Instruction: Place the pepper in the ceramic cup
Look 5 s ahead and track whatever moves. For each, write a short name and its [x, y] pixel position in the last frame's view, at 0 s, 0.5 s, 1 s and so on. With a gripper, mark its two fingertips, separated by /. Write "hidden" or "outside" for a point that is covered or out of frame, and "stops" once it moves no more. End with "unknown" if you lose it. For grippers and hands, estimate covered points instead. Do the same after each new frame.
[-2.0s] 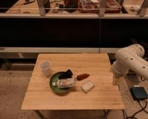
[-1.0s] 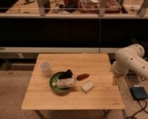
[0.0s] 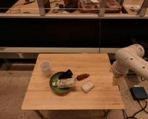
robot's right gripper: [114, 84]/[110, 71] [108, 76]/[106, 62] [99, 67]/[99, 54] [95, 69]/[95, 55] [87, 74]/[87, 62] [83, 79]/[82, 67] [80, 81]/[78, 70] [79, 82]/[77, 71] [79, 81]/[78, 72] stops

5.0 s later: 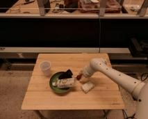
dark red pepper: [83, 76] [83, 76] [82, 77] [83, 68] [78, 56] [61, 51] [45, 50] [39, 54] [37, 59] [37, 62] [37, 65]
robot's right gripper: [80, 81]/[79, 72] [80, 81]/[79, 73] [79, 79]/[79, 75] [80, 72]/[80, 67] [76, 58]/[75, 53] [60, 52]/[59, 47] [41, 53]/[40, 47] [36, 56]/[35, 51] [33, 62]/[32, 57] [32, 67]/[31, 62] [33, 67]/[31, 62]

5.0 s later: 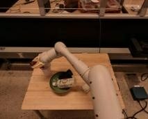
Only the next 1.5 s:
dark red pepper: [37, 65] [42, 64] [45, 62] [47, 64]
robot's right gripper: [33, 67]/[31, 62] [37, 65]/[36, 60] [42, 65]/[40, 56] [45, 66]/[41, 54]

